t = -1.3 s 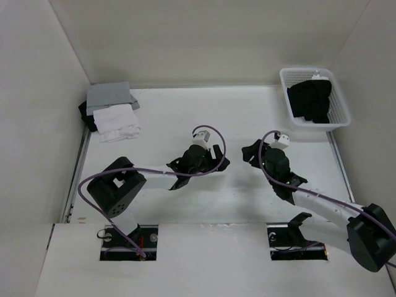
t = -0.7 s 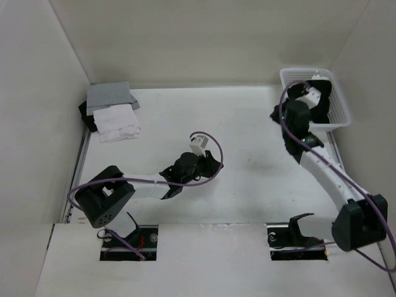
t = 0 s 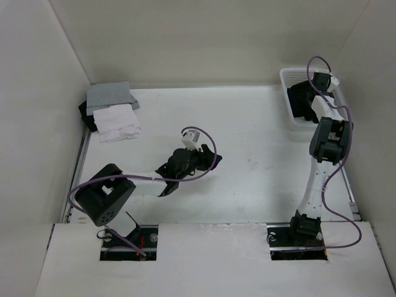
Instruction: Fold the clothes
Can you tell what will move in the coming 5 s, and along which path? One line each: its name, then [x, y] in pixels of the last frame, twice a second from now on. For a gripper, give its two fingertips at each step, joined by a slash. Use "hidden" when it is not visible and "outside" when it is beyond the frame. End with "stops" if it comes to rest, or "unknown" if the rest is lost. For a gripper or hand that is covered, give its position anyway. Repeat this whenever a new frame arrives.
black tank top: [309, 100] [280, 121] [251, 142] [222, 162] [212, 174] [204, 161] [203, 133] [205, 144] [205, 161] stops
robot's left gripper: [212, 155]/[221, 156] [210, 155]/[218, 155] [210, 155]/[218, 155] [185, 135]/[194, 132] [169, 151]/[178, 145] [197, 172]/[200, 171] [185, 91]/[187, 90] [171, 102]/[182, 98] [177, 159]/[185, 158] [170, 179]/[180, 178] [175, 174]/[178, 174]
robot's right gripper: [305, 100]/[313, 106] [305, 105]/[305, 105] [321, 54]/[321, 54] [299, 29]/[299, 29] [232, 140]/[232, 140] [245, 144]/[245, 144] [239, 106]/[239, 106] [244, 179]/[244, 179] [246, 177]/[246, 177] [247, 174]/[247, 174] [247, 174]/[247, 174]

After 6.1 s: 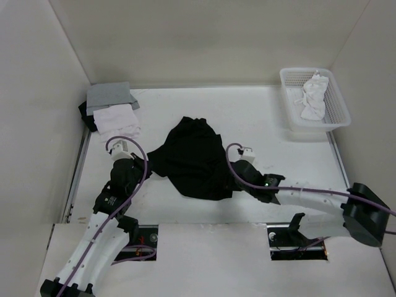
black tank top: [194, 160] [194, 160] [195, 164] [195, 165] [195, 165] [195, 165] [195, 164] [195, 139] [190, 108] [195, 63] [200, 60]
robot's left gripper: [150, 163]/[151, 162] [152, 161]/[153, 161] [151, 161]/[152, 160] [154, 161]/[155, 160] [155, 162]/[157, 161] [156, 161]/[157, 160] [153, 152]/[154, 151] [84, 95]/[85, 94] [134, 89]/[135, 88] [105, 18]/[106, 17] [113, 59]/[115, 57]
robot's right gripper: [220, 180]/[227, 181] [213, 176]/[213, 176] [228, 221]/[236, 220] [226, 214]/[234, 215] [213, 213]/[220, 214] [217, 215]/[218, 215] [237, 198]/[237, 198] [297, 109]/[297, 109] [255, 75]/[255, 75] outside [267, 58]/[267, 58]

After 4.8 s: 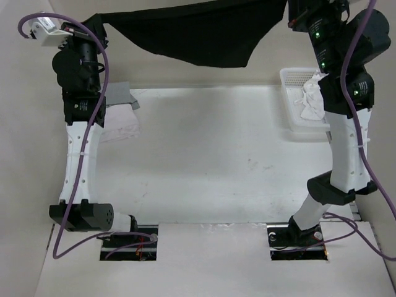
black tank top: [199, 32] [201, 115] [198, 150] [199, 153] [200, 138] [202, 124] [202, 124] [202, 124] [202, 124] [202, 127] [201, 151]
robot's left gripper: [96, 15]/[97, 14] [131, 120]/[132, 118] [131, 161]/[132, 160] [137, 146]/[138, 144] [149, 89]/[150, 88] [155, 93]/[161, 88] [148, 139]/[156, 132] [151, 141]/[155, 135] [151, 141]/[152, 139] [152, 140]/[152, 139] [125, 125]/[125, 125]
robot's right gripper: outside [252, 131]/[252, 131] [245, 215]/[245, 215] [253, 167]/[253, 167] [253, 104]/[253, 104] [248, 95]/[256, 99] [245, 148]/[251, 151] [241, 152]/[248, 156] [239, 149]/[244, 153] [245, 152]/[245, 152] [282, 143]/[282, 143]

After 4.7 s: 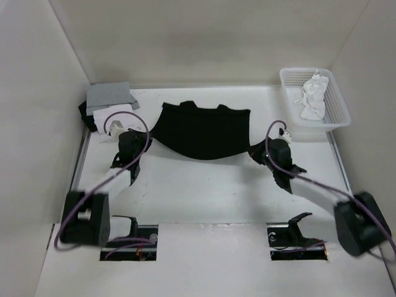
black tank top: [203, 131] [199, 168] [200, 183] [202, 156] [202, 156] [202, 161] [202, 162] [202, 163] [214, 163] [201, 163] [191, 164]
robot's left gripper: [150, 134]/[151, 132] [122, 127]/[123, 126] [150, 140]/[152, 139] [150, 120]/[151, 119] [146, 146]/[147, 145] [141, 168]/[145, 163] [187, 166]/[193, 163] [190, 164]/[196, 161] [183, 153]/[188, 151] [156, 150]/[160, 146] [156, 153]/[160, 149]
robot's right gripper: [248, 148]/[248, 148] [285, 146]/[285, 146] [253, 144]/[253, 144] [250, 118]/[250, 118] [252, 152]/[252, 152] [251, 173]/[258, 179] [247, 162]/[253, 167] [246, 166]/[246, 166] [251, 153]/[251, 153] [191, 150]/[191, 150] [177, 158]/[184, 157]

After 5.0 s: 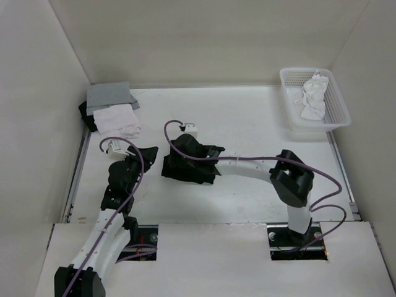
robot's left gripper: [152, 151]/[156, 147] [174, 161]/[180, 158] [167, 166]/[173, 162] [166, 166]/[172, 162] [168, 165]/[174, 161] [175, 154]/[180, 150] [172, 148]/[180, 143] [176, 148]/[180, 146] [171, 148]/[172, 147] [165, 148]/[173, 141] [162, 151]/[174, 146]
robot's right gripper: [170, 159]/[180, 158] [185, 155]/[190, 155] [177, 161]/[181, 162] [173, 142]/[179, 144] [181, 146]/[181, 146] [182, 152]/[188, 153] [214, 153]/[219, 155] [221, 154]/[227, 157] [225, 154]/[225, 154] [223, 148]/[231, 152] [243, 155]/[244, 155]

